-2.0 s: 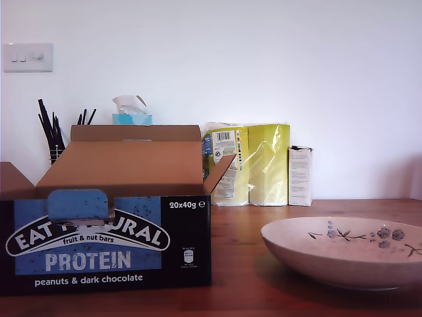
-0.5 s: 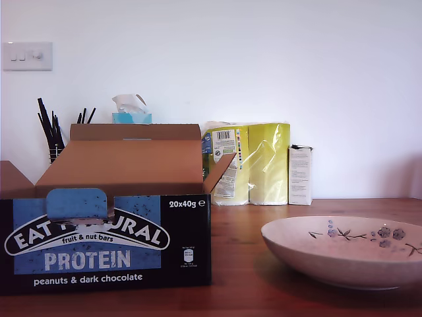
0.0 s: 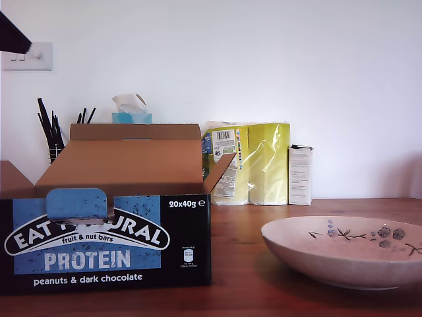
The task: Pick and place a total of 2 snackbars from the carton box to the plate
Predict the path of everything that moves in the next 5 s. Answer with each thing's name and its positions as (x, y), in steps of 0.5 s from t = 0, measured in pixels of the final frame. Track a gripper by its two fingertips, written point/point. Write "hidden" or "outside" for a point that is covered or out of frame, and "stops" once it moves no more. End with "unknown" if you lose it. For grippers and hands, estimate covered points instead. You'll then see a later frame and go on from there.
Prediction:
blue wrapped snack bar: hidden hidden hidden hidden hidden hidden hidden (61, 203) (76, 139) (183, 101) (272, 36)
black robot gripper: (26, 52)/(30, 44) (49, 55)/(53, 48) (47, 82)/(52, 76) (43, 138)/(59, 137) (45, 170)/(84, 172) (46, 194)/(83, 197) (47, 206)/(77, 210) (44, 203)/(69, 205) (69, 137)/(99, 143) (171, 97)/(200, 96) (258, 42)/(289, 30)

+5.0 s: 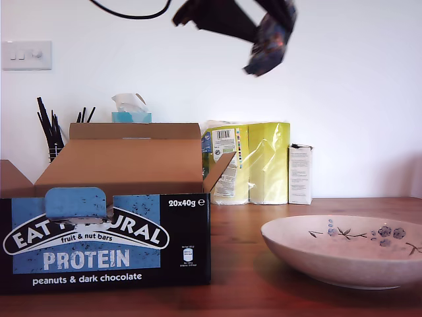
blue wrapped snack bar: (272, 36) (322, 103) (372, 171) (392, 206) (387, 223) (380, 245) stops
black robot gripper: (258, 42)/(289, 30) (309, 105)/(341, 99) (360, 169)/(393, 168) (382, 203)/(416, 205) (384, 206)/(417, 208) (387, 188)/(416, 189) (384, 65)/(392, 61) (312, 63)/(319, 59) (193, 62)/(199, 57) (158, 92)/(165, 89) (117, 115)/(124, 112)

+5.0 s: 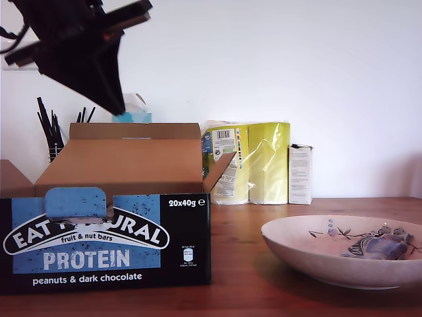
black robot gripper: (117, 115)/(124, 112) (104, 186)/(152, 176) (99, 199)/(149, 191) (95, 212)/(145, 206) (93, 216)/(142, 212) (93, 213)/(139, 211) (95, 220)/(143, 215) (97, 222)/(137, 219) (93, 218)/(119, 218) (96, 209)/(113, 208) (100, 203)/(112, 202)

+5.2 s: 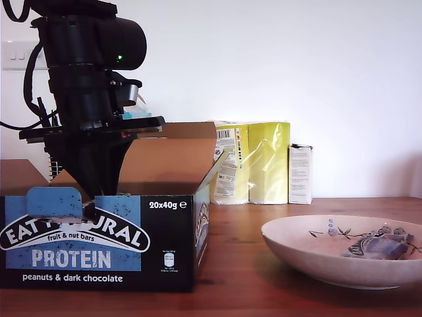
blue wrapped snack bar: (98, 211) (115, 181) (152, 145) (218, 101) (286, 78) (319, 148) (325, 211) (326, 231) stops
black robot gripper: (101, 202)/(111, 201) (120, 171)/(130, 170) (157, 134)/(167, 132) (219, 87)/(229, 84) (284, 63)/(295, 59) (320, 133)/(332, 131) (326, 193)/(340, 192) (320, 198)/(344, 201) (313, 199)/(328, 200) (306, 200)/(312, 199) (316, 215)/(323, 213)

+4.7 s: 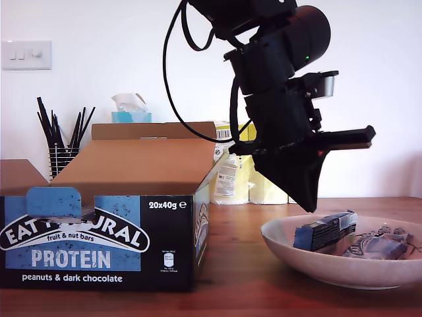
blue wrapped snack bar: (326, 231) (326, 231) (326, 231) (338, 234) (350, 237) (356, 238) (356, 238) (353, 240) (347, 243) stops
black robot gripper: (308, 211)/(315, 211) (322, 217)/(328, 215) (312, 211)/(318, 210) (327, 218)/(333, 217) (341, 225)/(348, 224) (370, 211)/(377, 209) (372, 216)/(379, 214) (369, 223)/(376, 221) (359, 233)/(365, 232) (355, 234)/(361, 232) (359, 153)/(365, 151)

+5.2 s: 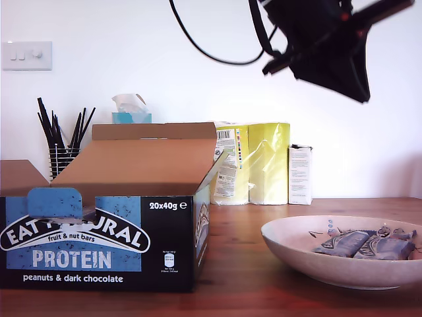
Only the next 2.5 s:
black robot gripper: (361, 102)/(368, 99) (304, 102)/(310, 99) (178, 93)/(184, 89) (69, 91)/(75, 86) (17, 59)/(22, 52) outside

